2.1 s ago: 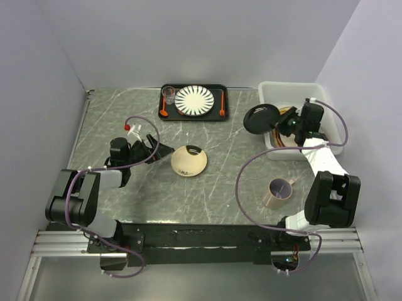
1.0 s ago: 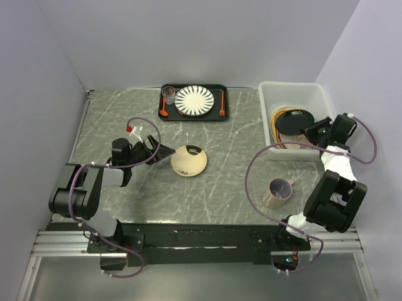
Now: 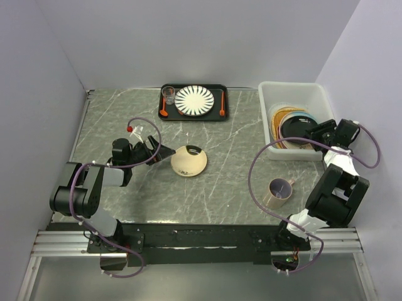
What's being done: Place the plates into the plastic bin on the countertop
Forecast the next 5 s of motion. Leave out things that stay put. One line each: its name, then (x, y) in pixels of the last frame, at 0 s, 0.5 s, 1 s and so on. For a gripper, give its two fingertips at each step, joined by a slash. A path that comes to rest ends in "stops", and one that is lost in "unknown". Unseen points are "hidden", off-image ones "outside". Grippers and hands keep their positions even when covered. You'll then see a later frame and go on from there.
robot's left gripper: (167, 156)/(175, 151) (167, 156)/(175, 151) (167, 156)/(175, 152) (168, 159)/(179, 154) (176, 158)/(176, 158) (176, 158)/(177, 158) (176, 158)/(177, 157) (176, 157)/(177, 157) (174, 157)/(181, 154) (171, 155)/(182, 150) (167, 157)/(179, 151)
robot's right gripper: (306, 128)/(310, 138) (312, 120)/(320, 138) (298, 108)/(312, 124) (247, 113)/(263, 123) (210, 136)/(227, 142) (203, 149)/(218, 155) (203, 157)/(211, 159) (207, 159)/(207, 159) (207, 158)/(207, 158) (207, 157)/(207, 157) (206, 153)/(206, 153)

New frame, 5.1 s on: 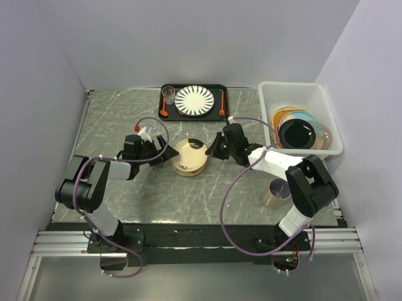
cream plate with black patch: (190, 155) (213, 140) (238, 133) (259, 131) (281, 129) (293, 132) (296, 130) (296, 132) stops
robot's left gripper: (166, 158)/(178, 153) (163, 154)/(176, 149) (164, 155)/(176, 151) (165, 155)/(177, 151) (167, 158)/(178, 153) (168, 159)/(179, 155) (168, 160)/(179, 155) (168, 160)/(180, 155) (169, 160)/(180, 155) (170, 161)/(180, 156) (177, 158)/(177, 157)
robot's right gripper: (207, 152)/(207, 152) (231, 141)/(231, 141) (259, 132)/(259, 132) (281, 136)/(281, 136) (298, 138)/(298, 138) (307, 143)/(307, 143) (311, 142)/(311, 142) (309, 145)/(310, 146) (311, 132)/(317, 149) (311, 128)/(319, 144) (272, 124)/(283, 136)

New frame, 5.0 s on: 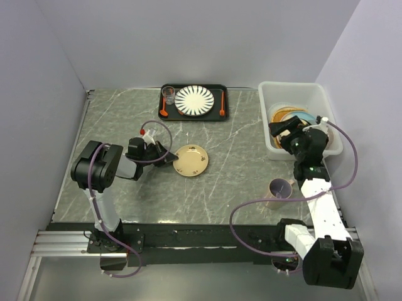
beige plate with small floral marks: (190, 161) (191, 160) (190, 159) (190, 159) (189, 158) (188, 157) (188, 158) (192, 153) (213, 139) (239, 128) (260, 127)
robot's right gripper: (271, 124)/(282, 136) (260, 123)/(272, 134) (224, 140)/(238, 148) (199, 153)/(214, 158) (199, 157)/(200, 158) (199, 157)/(199, 157) (198, 157)/(199, 157) (202, 154)/(202, 154) (224, 140)/(225, 141) (250, 129)/(251, 130) (270, 130)/(271, 131)

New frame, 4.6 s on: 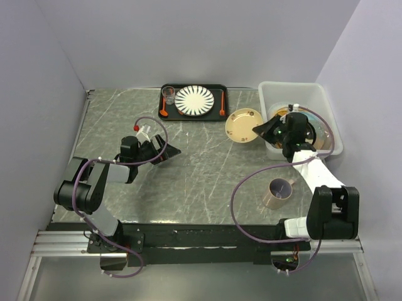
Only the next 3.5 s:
beige plate with small floral marks: (244, 125) (264, 127) (278, 130) (291, 132) (296, 134) stops
robot's right gripper: (255, 129)/(255, 130) (274, 132)/(275, 132) (289, 135)/(289, 136) (304, 141)/(304, 142) (304, 142)/(305, 144) (309, 130)/(314, 147) (295, 129)/(305, 145) (259, 128)/(274, 139)

